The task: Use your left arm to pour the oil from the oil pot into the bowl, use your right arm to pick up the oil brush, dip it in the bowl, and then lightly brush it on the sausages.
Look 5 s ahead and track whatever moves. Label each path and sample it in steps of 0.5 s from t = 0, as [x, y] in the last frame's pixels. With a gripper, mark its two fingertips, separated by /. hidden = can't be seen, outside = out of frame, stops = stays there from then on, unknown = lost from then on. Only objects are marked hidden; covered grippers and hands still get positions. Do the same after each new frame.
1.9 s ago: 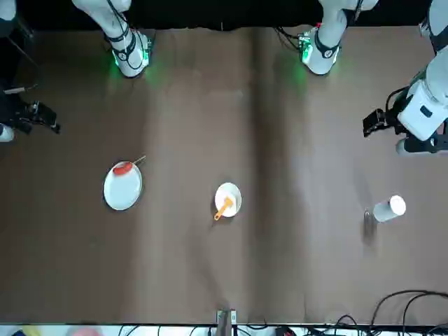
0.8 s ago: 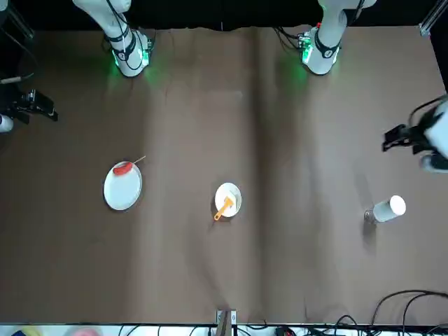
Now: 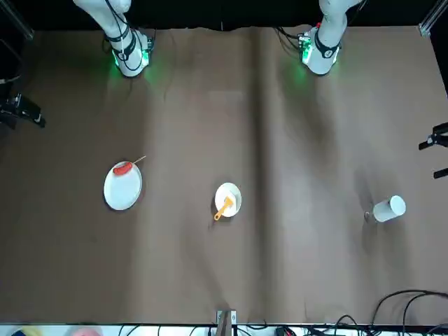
left gripper: [46, 123]/[43, 127] [43, 124]/[41, 129] [42, 123]/[41, 128] [45, 121]/[43, 126] [46, 118]/[44, 124] [40, 119]/[38, 124] [39, 118]/[37, 123] [41, 115]/[39, 121] stops
right gripper: [419, 147]/[434, 176] [409, 161]/[419, 189] [408, 167]/[418, 200] [407, 180]/[421, 212] [405, 189]/[421, 221] [402, 190]/[416, 221] [395, 189]/[409, 219] [388, 191]/[401, 220] [382, 195]/[393, 223] [377, 200]/[390, 227] [374, 203]/[388, 229]

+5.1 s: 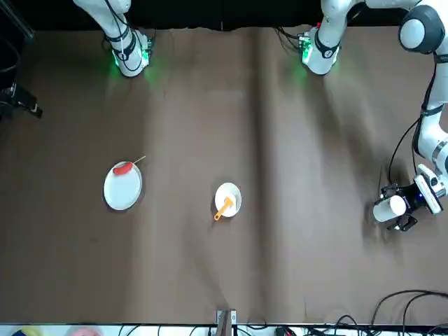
oil pot with white top: [386, 210] [384, 211] [381, 215] [367, 223] [337, 231] [290, 232] [261, 230] [255, 224] [249, 218] [244, 212] [246, 212]
left gripper: [42, 112]/[41, 118] [47, 107]/[45, 113] [50, 96]/[48, 101] [50, 91]/[49, 97] [48, 91]/[47, 97] [46, 91]/[44, 97] [46, 91]/[45, 96] [46, 89]/[45, 95] [47, 88]/[46, 94] [50, 87]/[49, 92] [53, 84]/[52, 90]
right gripper: [374, 203]/[388, 229] [369, 205]/[382, 230] [366, 210]/[376, 229] [353, 217]/[359, 233] [324, 221]/[329, 239] [282, 222]/[287, 241] [254, 221]/[262, 239] [252, 216]/[255, 235] [249, 210]/[249, 229] [246, 204]/[244, 223] [247, 204]/[245, 223]

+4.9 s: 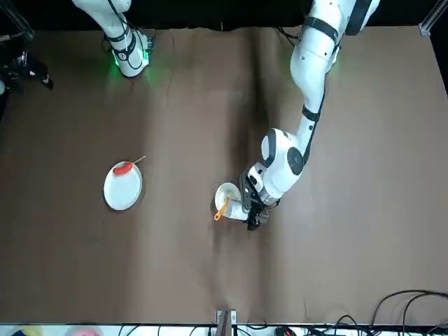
oil pot with white top: [245, 211] [251, 215] [256, 219] [264, 223] [291, 225] [325, 221] [354, 214] [381, 206] [387, 200] [387, 199] [391, 200]
left gripper: [53, 84]/[52, 90] [53, 84]/[52, 90] [53, 84]/[52, 90] [52, 85]/[51, 90] [64, 93]/[63, 98] [109, 122]/[107, 127] [153, 162]/[152, 171] [192, 194]/[191, 205] [208, 201]/[209, 214] [214, 202]/[216, 216] [218, 203]/[218, 217]
right gripper: [246, 204]/[244, 223] [251, 207]/[251, 226] [255, 211]/[258, 230] [262, 213]/[267, 233] [287, 215]/[292, 235] [319, 211]/[322, 232] [344, 208]/[348, 227] [367, 204]/[373, 221] [373, 200]/[381, 216] [373, 196]/[384, 214] [377, 193]/[391, 214]

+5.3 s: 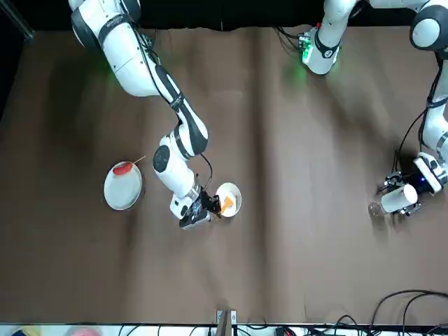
left gripper: [220, 204]/[220, 218] [221, 203]/[221, 217] [222, 202]/[221, 216] [222, 203]/[222, 217] [223, 205]/[222, 217] [223, 208]/[222, 218] [223, 210]/[222, 218] [223, 213]/[221, 219] [223, 216]/[221, 220] [223, 218]/[220, 222] [223, 219]/[220, 223]
right gripper: [379, 190]/[395, 214] [386, 191]/[401, 216] [405, 186]/[419, 213] [392, 176]/[407, 208] [365, 166]/[378, 190] [338, 158]/[344, 164] [348, 141]/[351, 145] [358, 130]/[360, 136] [360, 137]/[362, 142] [362, 141]/[364, 146] [363, 141]/[365, 147]

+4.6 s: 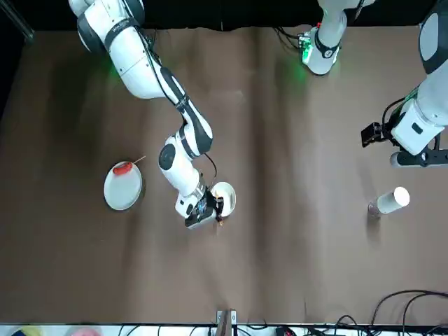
orange oil brush: [220, 207] [220, 208] [202, 210] [173, 202] [134, 188] [125, 195] [124, 192] [121, 188] [112, 187] [111, 187] [120, 185]
red sausage on a stick: [125, 167] [125, 167] hidden hidden [125, 167] [125, 167] [125, 167] [125, 167] [125, 167] [128, 170] [133, 175]
left gripper: [223, 218]/[220, 222] [223, 220]/[220, 223] [202, 224]/[200, 227] [173, 219]/[172, 222] [137, 204]/[137, 207] [127, 210]/[126, 212] [124, 206]/[123, 209] [121, 201]/[120, 204] [111, 199]/[111, 202] [110, 200]/[109, 203] [121, 198]/[121, 200]
right gripper: [362, 141]/[364, 147] [363, 141]/[365, 147] [364, 142]/[366, 147] [365, 142]/[367, 148] [365, 142]/[367, 148] [365, 142]/[367, 148] [365, 142]/[367, 148] [365, 142]/[367, 148] [366, 142]/[368, 148] [367, 144]/[369, 149] [370, 146]/[372, 151]

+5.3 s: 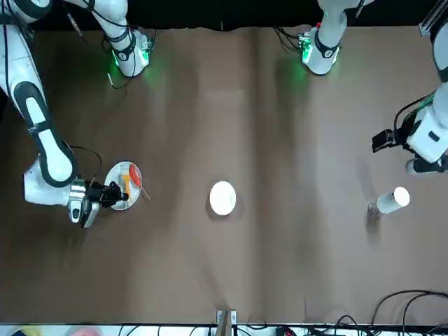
orange oil brush: [127, 184] [132, 190] [137, 195] [153, 200] [189, 209] [208, 212] [212, 211] [215, 208] [221, 205] stops
left gripper: [129, 196]/[128, 199] [134, 202]/[133, 205] [138, 207]/[137, 210] [151, 213]/[151, 216] [185, 223]/[183, 226] [203, 225]/[200, 227] [206, 223]/[203, 226] [207, 224]/[202, 226] [201, 233]/[193, 233] [177, 248]/[173, 249] [160, 226]/[158, 230]
right gripper: [372, 147]/[374, 153] [364, 154]/[366, 160] [358, 159]/[360, 165] [359, 142]/[362, 148] [360, 112]/[363, 117] [355, 125]/[358, 131] [355, 128]/[357, 134] stops

